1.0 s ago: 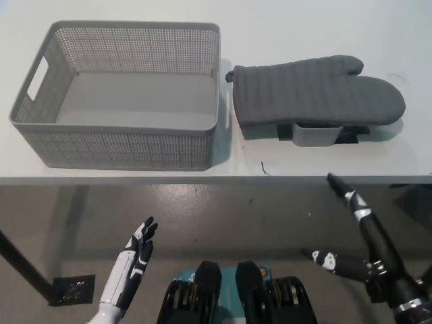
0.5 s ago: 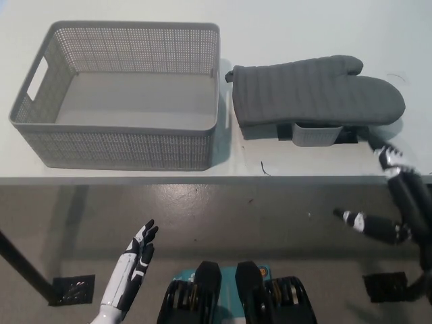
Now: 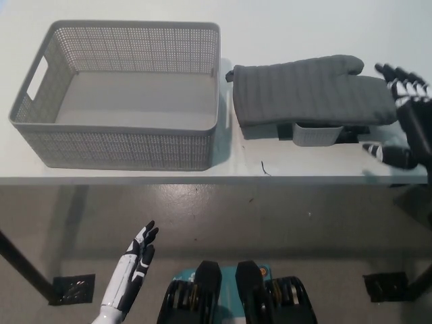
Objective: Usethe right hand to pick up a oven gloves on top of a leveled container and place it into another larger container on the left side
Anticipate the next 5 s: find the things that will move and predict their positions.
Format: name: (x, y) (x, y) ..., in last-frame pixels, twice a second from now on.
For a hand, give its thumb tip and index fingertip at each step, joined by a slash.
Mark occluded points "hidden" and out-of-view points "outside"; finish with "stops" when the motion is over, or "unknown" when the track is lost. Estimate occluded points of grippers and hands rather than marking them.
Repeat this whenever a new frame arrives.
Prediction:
gray quilted oven mitt: (313, 92) (313, 92) (313, 92) (313, 92) (314, 87) (316, 65) (314, 33) hidden hidden (103, 7) (104, 58)
left robot hand: (152, 245)/(153, 221) (154, 246)/(155, 218) (153, 246)/(155, 217) (153, 246)/(155, 217) (153, 248)/(155, 218) (154, 248)/(155, 219) (155, 246)/(155, 217) (155, 243)/(156, 214) stops
right robot hand: (363, 146)/(377, 65) (371, 131)/(384, 52) (356, 136)/(366, 58) (351, 133)/(357, 64) (355, 127)/(355, 80) (364, 108)/(360, 81) (369, 71)/(367, 36) outside outside (181, 20)/(169, 0) (165, 48)/(150, 0)

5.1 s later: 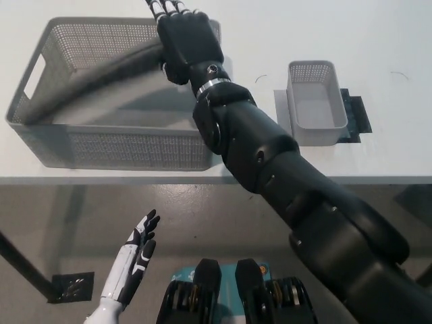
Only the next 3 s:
gray quilted oven mitt: (105, 76) (120, 85) (133, 101) stops
left robot hand: (153, 240)/(155, 210) (154, 242)/(155, 212) (154, 244)/(155, 215) (154, 246)/(155, 218) (155, 247)/(156, 219) (157, 246)/(159, 218) (159, 246)/(160, 217)
right robot hand: (159, 58)/(144, 0) (159, 91)/(164, 15) (182, 108)/(223, 29) (326, 125)/(373, 67) (352, 206)/(401, 139) (317, 266)/(351, 185) (304, 278)/(329, 206)

